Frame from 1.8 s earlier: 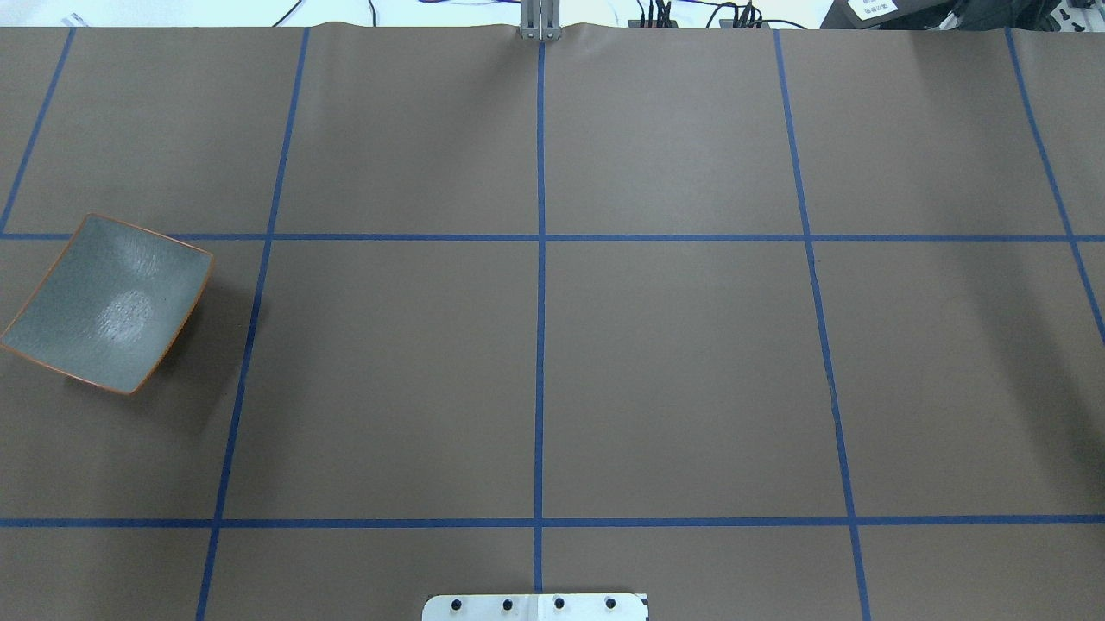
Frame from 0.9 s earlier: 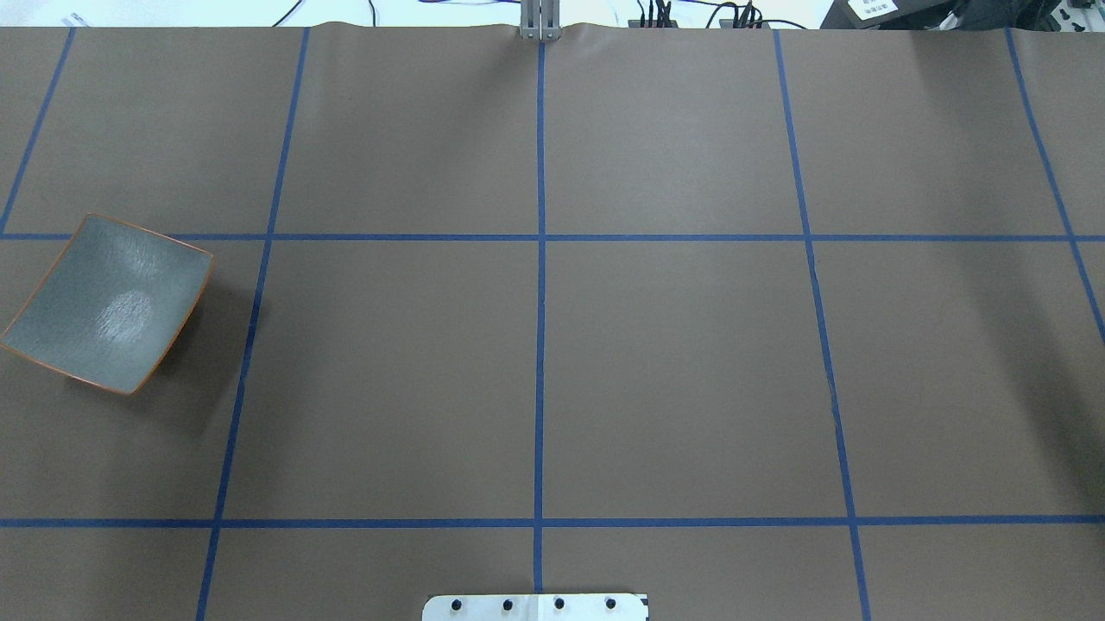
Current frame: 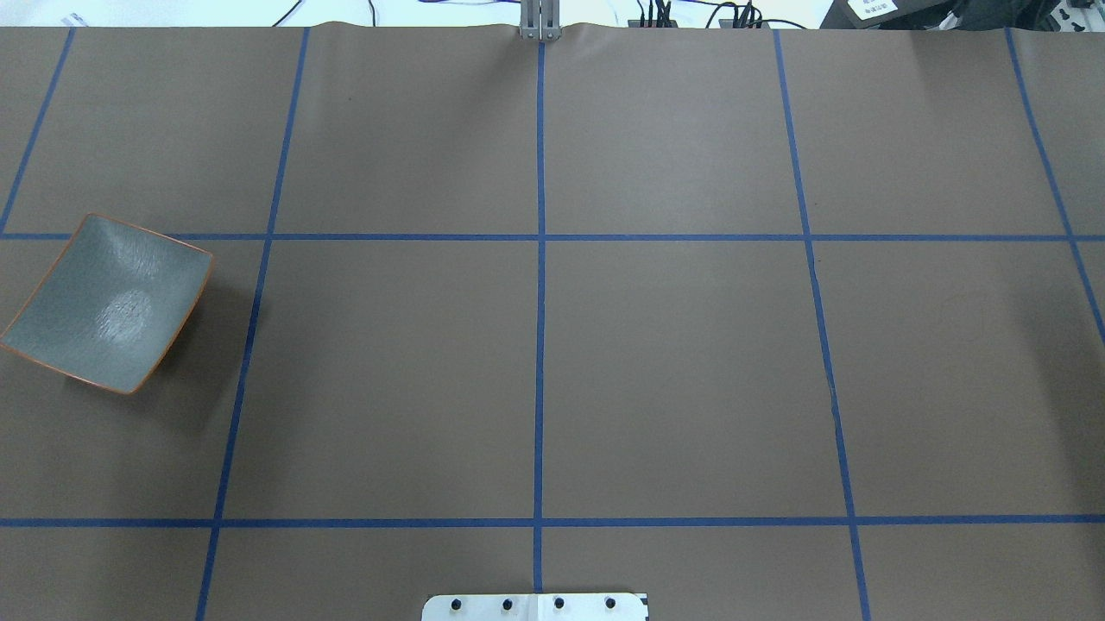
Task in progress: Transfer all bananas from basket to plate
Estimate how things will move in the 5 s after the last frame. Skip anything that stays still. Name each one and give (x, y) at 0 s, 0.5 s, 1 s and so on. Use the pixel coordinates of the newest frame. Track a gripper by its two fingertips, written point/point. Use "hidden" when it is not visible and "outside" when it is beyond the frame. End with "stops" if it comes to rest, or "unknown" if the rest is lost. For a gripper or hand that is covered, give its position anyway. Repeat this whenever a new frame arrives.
robot's right gripper: outside outside outside outside outside outside outside outside outside (1058, 81)/(1087, 94) (837, 75)/(864, 91)

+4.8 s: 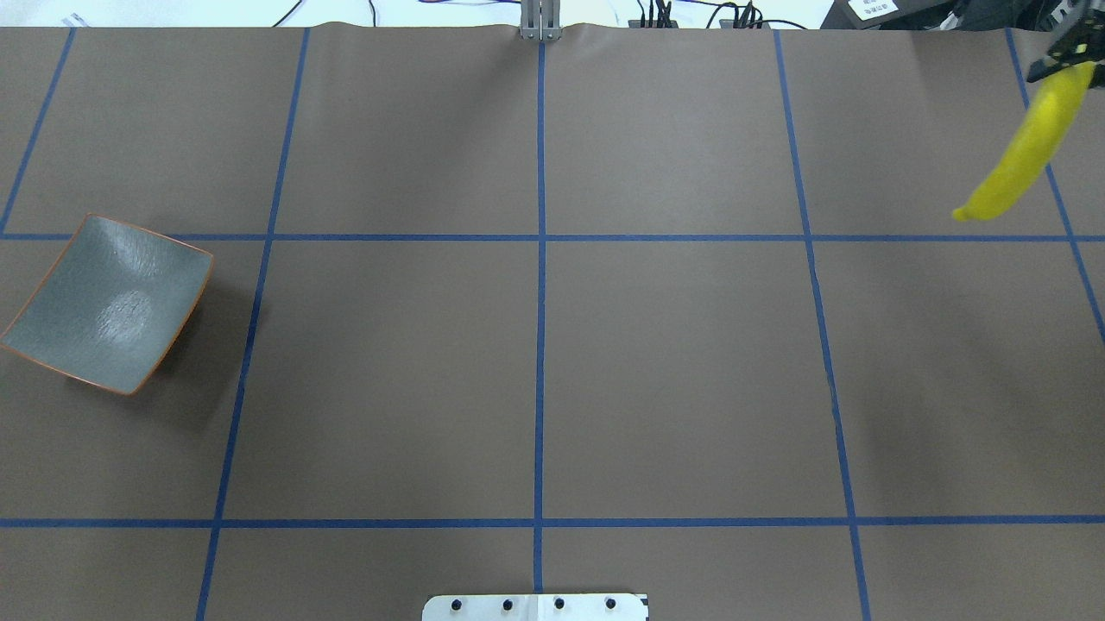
greenish-yellow banana: (1031, 145) (793, 162) (629, 192) (549, 233) (497, 260) (478, 269) (464, 280) (454, 287) (450, 288) (446, 286) (443, 283)
robot's left gripper: outside outside (75, 83)/(120, 103) (223, 119)/(264, 141) (332, 204)/(368, 237) (387, 266)/(415, 310) (409, 283)/(436, 331) (422, 301)/(448, 350) (435, 321)/(459, 371) (462, 339)/(474, 361) (460, 337)/(472, 358)
robot's right gripper: (909, 69)/(936, 84) (740, 94)/(767, 113) (635, 125)/(664, 143) (544, 160)/(576, 176) (489, 181)/(523, 196) (467, 191)/(501, 205) (452, 201)/(486, 214) (441, 210)/(475, 223) (438, 209)/(472, 222) (436, 208)/(471, 221) (427, 198)/(491, 220)

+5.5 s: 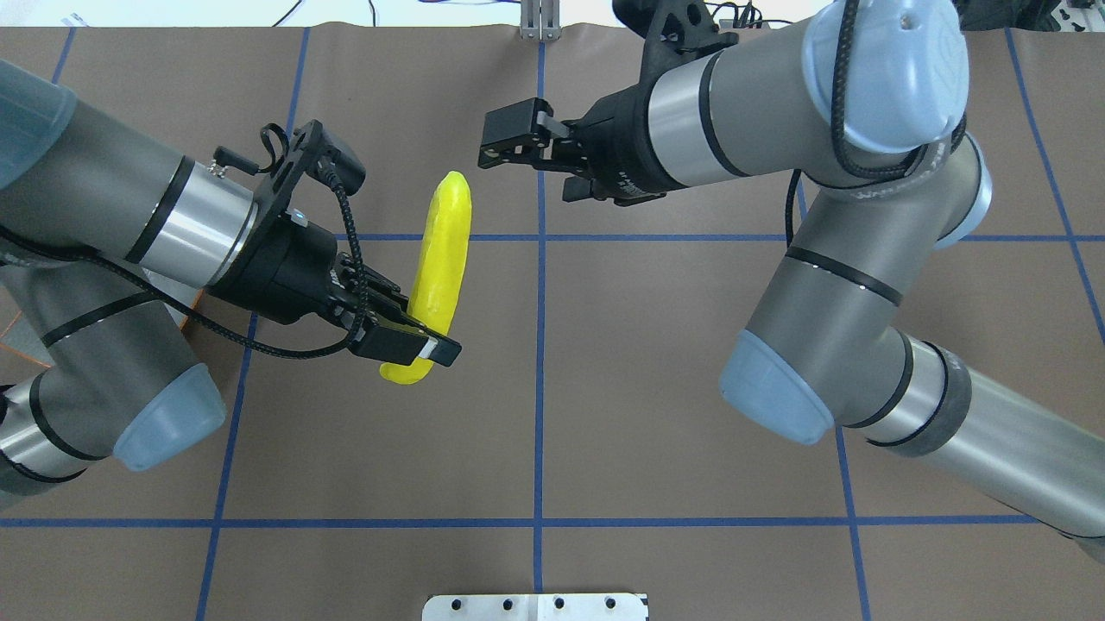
greenish-yellow banana: (439, 279) (304, 270) (183, 277) (138, 280) (131, 283) (144, 287) (138, 291) stops
robot's left gripper: (430, 332)/(442, 351) (324, 317)/(338, 331) (194, 315)/(210, 323) (148, 316)/(167, 323) (124, 311)/(144, 319) (113, 286)/(148, 304) (88, 237)/(135, 259) (84, 216)/(129, 236) (87, 210)/(133, 230) stops
robot's right gripper: (514, 153)/(589, 183) (658, 125)/(731, 144) (826, 144)/(897, 144) (1019, 173)/(1089, 155) outside outside outside outside outside outside outside

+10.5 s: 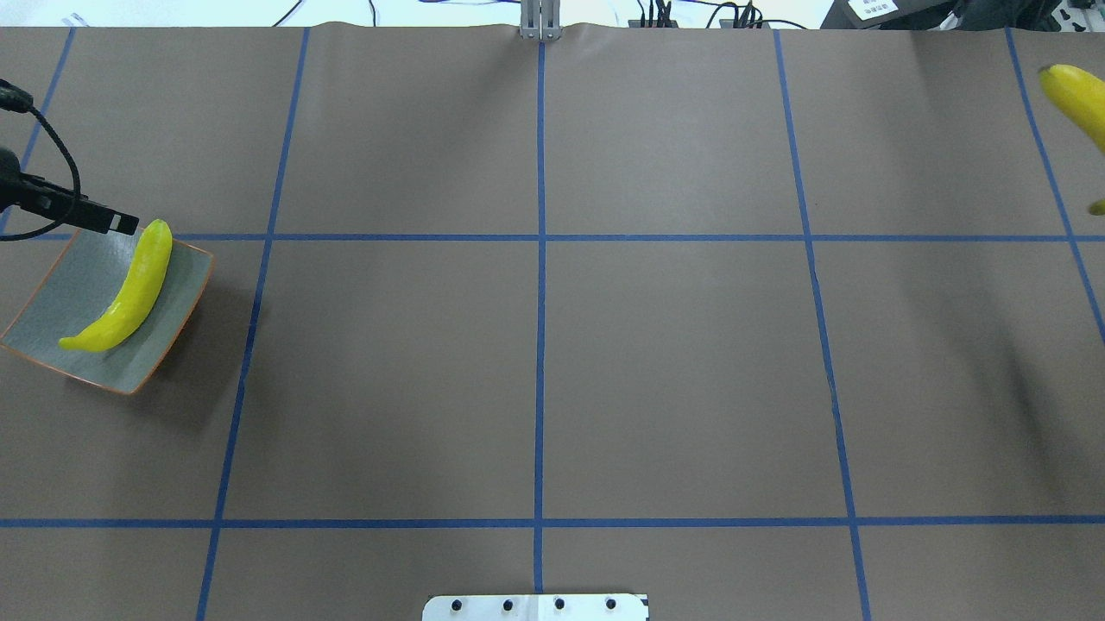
yellow banana: (1098, 126) (876, 110) (716, 121) (586, 143) (486, 172) (442, 194) (437, 194) (437, 187) (441, 187) (442, 193) (418, 200)
robot's left gripper: (89, 203)/(136, 225) (131, 162)/(179, 181) (220, 114)/(270, 108) (310, 121)/(362, 90) (353, 135)/(400, 89) (390, 165)/(434, 117) (419, 189)/(461, 145) (442, 180)/(465, 157) (444, 170)/(465, 147) (439, 168)/(458, 147) (418, 164)/(437, 143)
robot's right gripper: outside (874, 148)/(893, 129) (713, 165)/(737, 150) (584, 192)/(613, 179) (469, 237)/(502, 223) (433, 260)/(466, 245) (426, 258)/(460, 243) (423, 256)/(458, 240) (414, 255)/(459, 236) (418, 241)/(496, 215) (525, 177)/(595, 161)

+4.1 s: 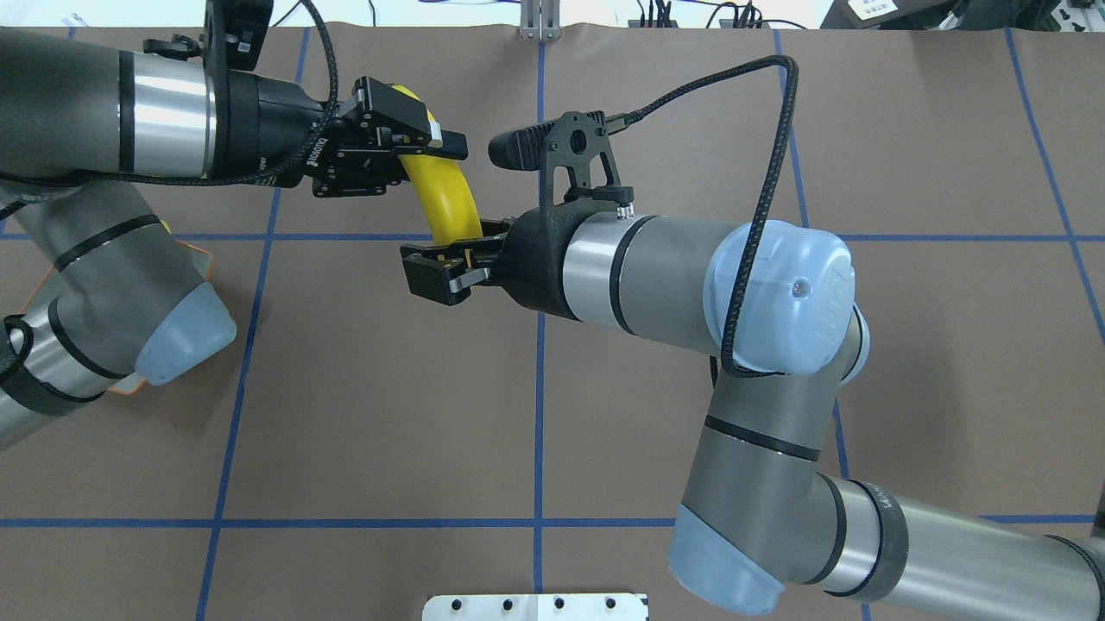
yellow banana: (442, 188) (442, 194) (408, 201) (307, 222) (183, 248) (106, 288) (95, 301) (97, 285) (105, 283) stops
robot's left gripper: (444, 169)/(464, 148) (437, 166)/(456, 145) (402, 169)/(420, 149) (291, 184)/(308, 166) (166, 223)/(186, 213) (102, 266)/(126, 261) (90, 281)/(117, 276) (91, 262)/(127, 256) (72, 251)/(133, 244) (87, 241)/(146, 236) (93, 236)/(152, 231)
robot's right gripper: (409, 255)/(470, 232) (434, 229)/(511, 205) (565, 153)/(634, 141) (713, 94)/(780, 81) (857, 97)/(923, 68) (931, 115)/(993, 78) (934, 116)/(996, 79) (932, 117)/(994, 81) (941, 123)/(1003, 88) (1068, 159)/outside outside

